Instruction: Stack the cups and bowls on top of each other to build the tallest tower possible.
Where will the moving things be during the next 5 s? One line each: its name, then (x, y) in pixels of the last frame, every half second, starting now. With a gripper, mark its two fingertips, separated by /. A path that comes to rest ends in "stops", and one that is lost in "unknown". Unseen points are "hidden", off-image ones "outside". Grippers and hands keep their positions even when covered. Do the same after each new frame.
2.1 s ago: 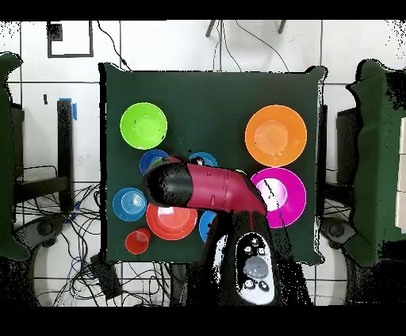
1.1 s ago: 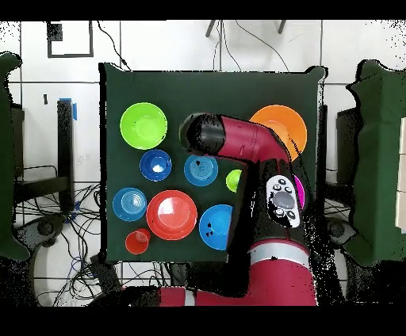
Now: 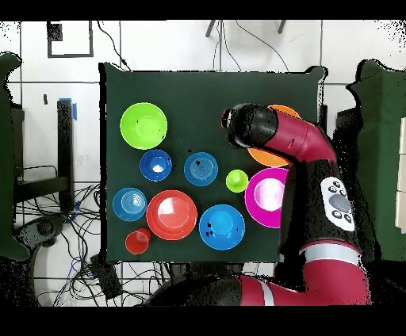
orange bowl: (276, 136) (276, 136) (276, 136) (276, 136) (276, 136) (276, 136) (276, 136) (276, 136) (275, 133) (275, 127) (276, 119)
gripper: (233, 119)/(246, 122) (234, 115)/(247, 117) (235, 115)/(247, 117) (239, 116)/(252, 117) (249, 117)/(261, 116) (254, 106)/(266, 102) (258, 103)/(271, 101) (277, 106)/(290, 106) (268, 108)/(281, 108) (255, 109)/(267, 111) (247, 110)/(259, 113)

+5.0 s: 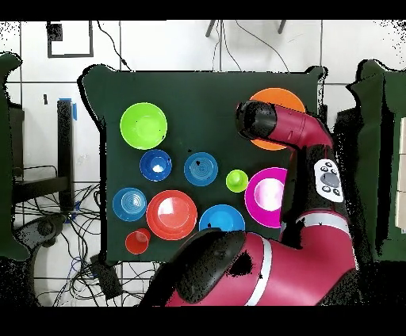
gripper: (247, 110)/(259, 113) (246, 111)/(258, 114) (245, 111)/(257, 113) (242, 104)/(255, 106) (241, 105)/(254, 107) (242, 110)/(255, 113) (243, 113)/(255, 115) (238, 111)/(251, 114) (233, 109)/(246, 111) (231, 113)/(243, 115) (229, 115)/(241, 117)

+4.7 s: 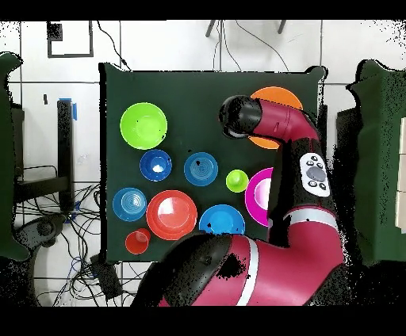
orange bowl: (273, 117) (273, 117) (273, 116) (273, 117) (273, 119) (274, 118) (278, 117) (285, 116) (289, 116) (290, 116) (280, 117)
gripper: (230, 115)/(242, 117) (229, 116)/(241, 118) (228, 118)/(240, 120) (232, 116)/(244, 117) (235, 114)/(247, 116) (241, 120)/(253, 120) (246, 118)/(258, 117) (257, 115)/(257, 115) (260, 115)/(260, 115) (264, 114)/(264, 114) (255, 112)/(255, 112)

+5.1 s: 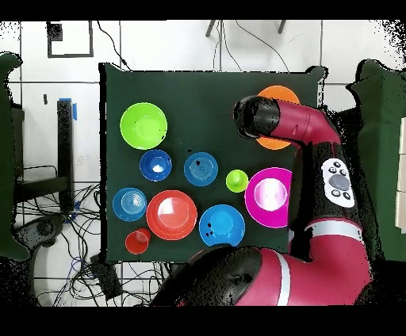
orange bowl: (277, 117) (262, 115) (249, 114) (222, 117) (188, 126) (157, 134) (135, 141) (122, 145) (116, 144) (111, 142) (109, 151)
lime green bowl: (143, 126) (143, 126) (143, 126) (143, 126) (140, 126) (123, 128) (110, 128) (108, 128) (108, 128) (125, 138) (123, 134)
dark blue cup: (155, 165) (155, 165) (155, 165) (155, 165) (155, 165) (152, 169) (149, 172) stops
gripper: (251, 112)/(251, 112) (236, 112)/(236, 112) (233, 108)/(233, 108) (216, 109)/(216, 109) (181, 122)/(181, 122) (160, 127)/(160, 127) (139, 133)/(139, 133) (127, 136)/(127, 136) (122, 135)/(122, 135) (117, 132)/(117, 132) (117, 144)/(117, 144)

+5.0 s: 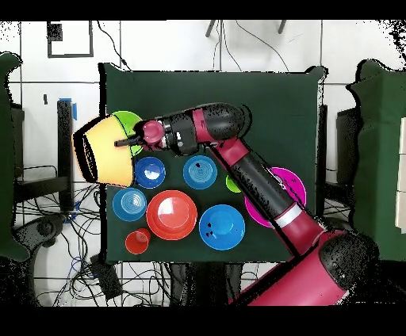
orange bowl: (109, 151) (111, 160) (111, 157) (109, 154) (104, 153) (100, 153) (109, 152) (118, 150) (127, 149) (138, 150) (147, 150)
gripper: (117, 144)/(117, 144) (122, 153)/(122, 153) (123, 147)/(123, 147) (123, 143)/(123, 143) (118, 143)/(118, 143) (115, 142)/(115, 142) (123, 141)/(123, 141) (133, 139)/(133, 139) (140, 137)/(140, 137) (153, 139)/(153, 139) (161, 138)/(161, 138)

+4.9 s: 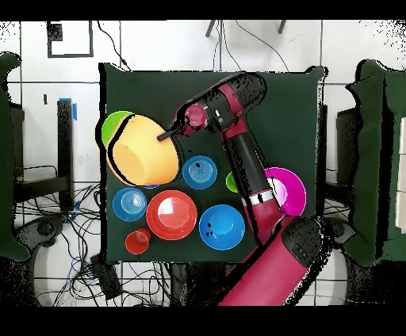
orange bowl: (146, 150) (154, 148) (158, 146) (168, 143) (174, 141) (189, 133) (180, 140) (172, 139) (174, 133) stops
light blue ribbed cup: (200, 172) (200, 172) (200, 172) (200, 172) (200, 172) (200, 172) (203, 181) (206, 186) stops
gripper: (159, 138)/(159, 138) (166, 136)/(166, 136) (170, 134)/(170, 134) (179, 132)/(179, 132) (185, 130)/(185, 130) (185, 129)/(185, 133) (179, 125)/(178, 128) (140, 106)/(143, 110) (112, 126)/(119, 128) (125, 139)/(141, 138) (124, 144)/(140, 144)

